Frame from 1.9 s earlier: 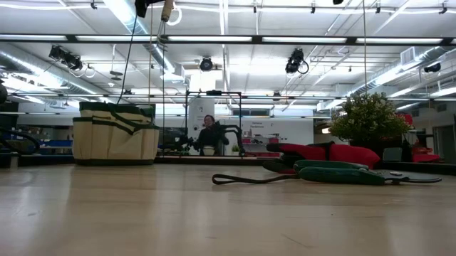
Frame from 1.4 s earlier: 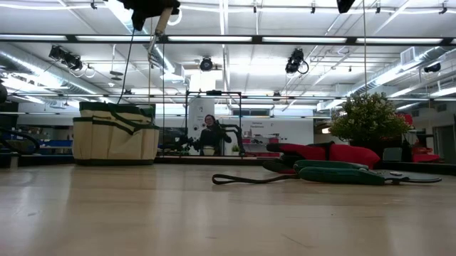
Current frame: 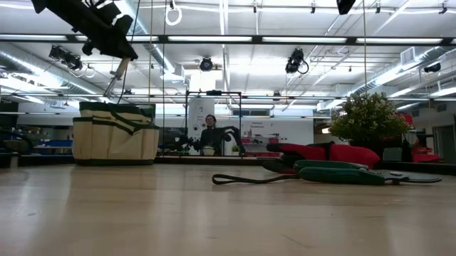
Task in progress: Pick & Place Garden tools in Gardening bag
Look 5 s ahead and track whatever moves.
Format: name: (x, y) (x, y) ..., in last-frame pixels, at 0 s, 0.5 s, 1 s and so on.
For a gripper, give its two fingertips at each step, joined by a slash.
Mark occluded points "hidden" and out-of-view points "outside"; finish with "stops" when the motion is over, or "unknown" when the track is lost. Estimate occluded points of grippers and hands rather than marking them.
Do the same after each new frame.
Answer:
wooden-handled hand rake: (116, 77) (112, 95) (107, 103) (109, 108) hidden hidden hidden hidden hidden hidden hidden
robot's left gripper: (133, 60)/(137, 59) (132, 82)/(136, 81) (125, 91)/(129, 91) (121, 94)/(127, 93) (116, 96)/(127, 95) (129, 75)/(139, 72) (150, 65)/(157, 60) (171, 42)/(174, 36) (176, 28)/(178, 23) stops
robot's right gripper: outside outside outside outside outside outside outside outside (301, 6)/(300, 15) (310, 14)/(304, 30) (320, 57)/(312, 68)

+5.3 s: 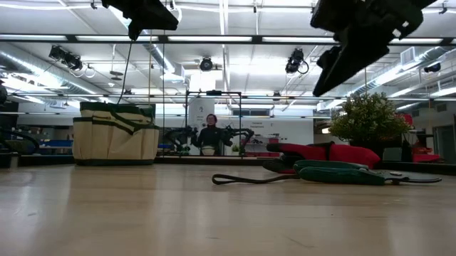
green pruning shears: (351, 174) (351, 174) (351, 174) (351, 174) (351, 174) (355, 174) (344, 168) (305, 130) (268, 81) (263, 49) (257, 16)
robot's left gripper: (176, 28)/(178, 24) (176, 29)/(178, 24) (176, 29)/(177, 24) (175, 32)/(176, 27) (175, 32)/(176, 27) (175, 32)/(176, 27) (175, 32)/(176, 27) (175, 32)/(176, 27) (175, 32)/(176, 27) (175, 31)/(176, 27) (180, 19)/(182, 14)
robot's right gripper: (324, 87)/(314, 94) (327, 124)/(316, 127) (333, 155)/(320, 154) (334, 178)/(320, 174) (332, 179)/(321, 176) (333, 179)/(328, 178) (326, 176)/(323, 176) (284, 135)/(282, 135) (245, 84)/(245, 84) (228, 48)/(229, 49) (240, 20)/(242, 20)

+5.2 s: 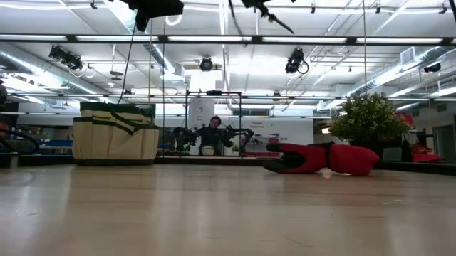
green pruning shears: (255, 4) (252, 3) (249, 3) (246, 3) stops
robot's left gripper: (182, 13)/(183, 7) outside outside outside outside outside outside outside outside outside outside
robot's right gripper: (243, 5)/(245, 6) outside outside outside stops

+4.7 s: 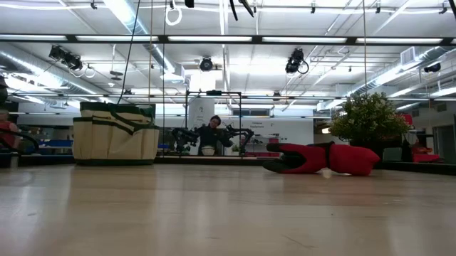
green pruning shears: (244, 4) (243, 4) (242, 3) (218, 4) (200, 14) (183, 23) (165, 32) (146, 36) (134, 46) (126, 58) (120, 76)
robot's left gripper: outside outside outside outside outside (195, 9)/(196, 5) (167, 14)/(167, 10) (149, 16)/(150, 12) (130, 33)/(132, 31) (129, 41)/(131, 39) (126, 59)/(128, 58)

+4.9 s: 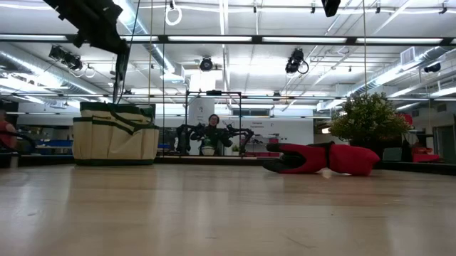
green pruning shears: (120, 73) (118, 88) (116, 103) (115, 112) hidden hidden hidden hidden hidden hidden hidden
robot's left gripper: (126, 55)/(128, 54) (123, 76)/(126, 76) (123, 93)/(126, 92) (120, 97)/(123, 96) (114, 98)/(122, 98) (123, 88)/(132, 85) (147, 69)/(153, 63) (165, 41)/(169, 33) (168, 34)/(171, 25) (175, 33)/(177, 24) (185, 27)/(186, 18)
robot's right gripper: outside outside outside outside outside outside outside (297, 22)/(298, 31) (285, 52)/(289, 63) (282, 76)/(287, 83) (291, 109)/(293, 110)

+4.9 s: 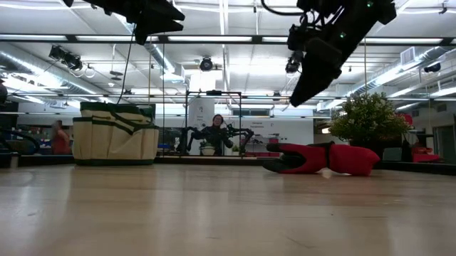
red and black gardening gloves: (323, 159) (323, 159) (322, 159) (322, 160) (321, 161) (313, 148) (292, 97) (271, 36) (266, 8) (268, 2) (269, 1)
robot's left gripper: (183, 28)/(184, 18) (194, 32)/(195, 21) (196, 31)/(198, 22) (196, 32)/(198, 23) (196, 33)/(198, 23) (196, 32)/(198, 23) (198, 25)/(200, 15) (200, 18)/(202, 8) (203, 3)/outside outside outside
robot's right gripper: (289, 102)/(292, 105) (302, 143)/(299, 139) (305, 165)/(298, 155) (296, 174)/(291, 164) (294, 171)/(291, 167) (289, 157)/(288, 156) (268, 91)/(268, 91) (260, 15)/(260, 15) outside outside outside

